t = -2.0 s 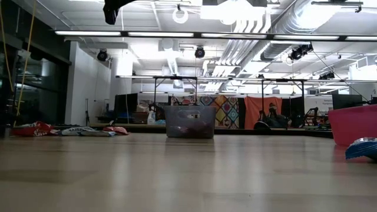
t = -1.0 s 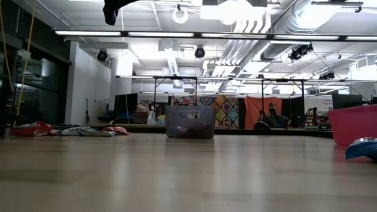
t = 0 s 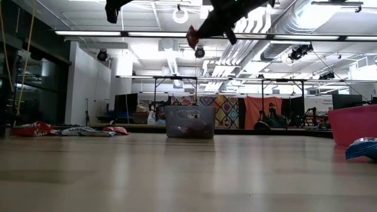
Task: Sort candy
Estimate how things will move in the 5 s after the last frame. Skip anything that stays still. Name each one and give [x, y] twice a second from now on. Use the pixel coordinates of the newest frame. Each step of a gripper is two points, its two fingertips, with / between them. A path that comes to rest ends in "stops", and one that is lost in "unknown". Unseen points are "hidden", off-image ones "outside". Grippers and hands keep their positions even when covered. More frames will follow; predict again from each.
translucent grey bin: [190, 122] [190, 122] [190, 122] [190, 122] [194, 122] [201, 122] stops
red candy packet: [193, 37] [192, 71] [199, 84] [203, 96] [203, 110] [201, 118] stops
small red and white candy packet: [116, 131] [116, 131] [116, 131] [116, 131] [116, 131] [116, 131] [116, 131] [116, 131] [116, 131] [117, 130] [130, 115]
robot's left gripper: outside outside outside outside outside outside [150, 7]/outside [124, 86]/[135, 82] [114, 118]/[125, 119] [115, 125]/[123, 126] [127, 113]/[127, 113]
robot's right gripper: [195, 36]/[195, 36] [191, 68]/[196, 72] [205, 87]/[218, 93] [205, 93]/[219, 98] [216, 104]/[230, 105] [218, 86]/[232, 87] [232, 19]/[242, 30] outside/[249, 13] [255, 13]/[265, 24] stops

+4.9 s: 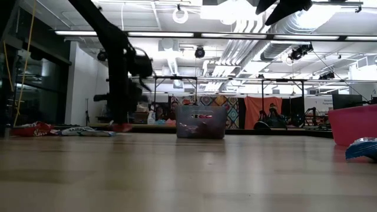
small red and white candy packet: [121, 127] [168, 65] [192, 69] [196, 118] [196, 121] stops
red candy packet: hidden hidden hidden hidden hidden hidden hidden hidden [374, 16] [269, 46] [205, 73]
robot's left gripper: [121, 124]/[122, 124] [171, 45]/[171, 45] [193, 63]/[193, 63] [195, 94]/[198, 93] [189, 34]/[193, 22] [155, 4]/outside [154, 1]/outside [153, 2]/outside outside outside outside
robot's right gripper: [257, 15]/[266, 25] [252, 12]/[264, 22] [251, 12]/[264, 21] [251, 12]/[264, 21] [271, 1]/[277, 22] outside outside outside outside [210, 54]/[211, 55] [200, 77]/[203, 79]

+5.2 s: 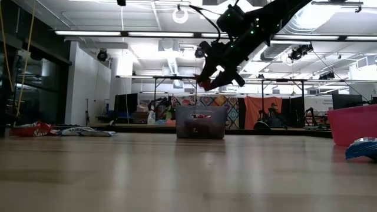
red candy packet: [203, 82] [200, 120] [200, 120] [200, 120] [200, 120] [200, 120] [200, 120] [200, 120] [200, 120] hidden hidden
red candy packet with white lettering: [32, 130] [32, 130] [32, 130] [32, 130] [32, 130] [32, 127] [86, 82] [161, 71] [199, 91] [206, 120] [206, 120]
robot's left gripper: outside outside [152, 2]/outside [80, 79]/[89, 77] [37, 116]/[48, 120] [22, 133]/[29, 135] [86, 84]/[87, 84] [161, 71]/[161, 71] [198, 92]/[200, 90] [191, 85]/[198, 80] [173, 33]/[176, 21]
robot's right gripper: [197, 82]/[205, 89] [196, 76]/[206, 87] [217, 17]/[223, 32] [223, 19]/[230, 33] [222, 21]/[229, 35] [222, 21]/[229, 35] [222, 21]/[230, 35] outside/[221, 2] outside/[221, 0] outside outside

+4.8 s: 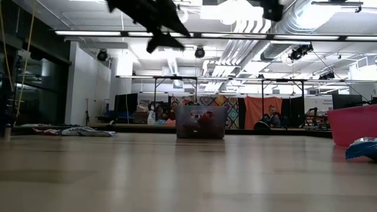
red candy packet: hidden hidden hidden hidden hidden hidden hidden [205, 59] [203, 77] [203, 116] [203, 116]
robot's left gripper: [184, 50]/[190, 40] [161, 27]/[163, 13] [161, 27]/[163, 13] [161, 27]/[163, 13] [161, 28]/[163, 14] [161, 21]/[163, 6] outside outside stops
robot's right gripper: outside outside outside outside outside outside [237, 48]/[238, 50] [201, 55]/[202, 57] [198, 67]/[204, 73] [199, 45]/[206, 58] outside

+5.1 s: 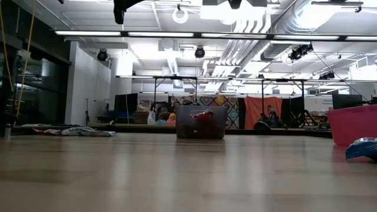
dark red and white candy packet: [48, 131] [48, 131] [48, 131] [48, 131] [48, 131] [52, 130] [56, 131] [58, 131] stops
robot's left gripper: outside [152, 8]/outside [100, 79]/[108, 80] [57, 113]/[65, 117] [48, 125]/[60, 128] [50, 132]/[57, 133] [90, 88]/[90, 88] [80, 91]/[81, 90] [66, 109]/[77, 110] [59, 123]/[72, 127] [56, 135]/[69, 138]
robot's right gripper: outside outside outside outside outside/[207, 0] outside/[208, 1] outside/[207, 0] outside outside outside/[209, 4] outside/[209, 5]

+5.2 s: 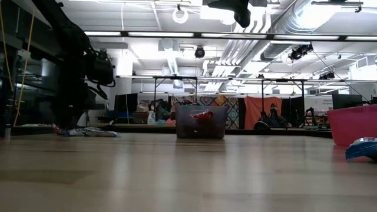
dark red and white candy packet: [62, 129] [82, 102] [105, 66] hidden hidden [197, 26] [203, 71] [201, 109] [200, 115] stops
robot's left gripper: [62, 134]/[66, 135] [78, 112]/[78, 112] [128, 27]/[128, 26] outside outside outside [207, 72]/[207, 72] [197, 96]/[203, 93] [183, 49]/[188, 39] [147, 2]/outside outside
robot's right gripper: outside/[209, 5] outside/[209, 5] outside/[206, 0] outside outside outside outside outside outside outside outside

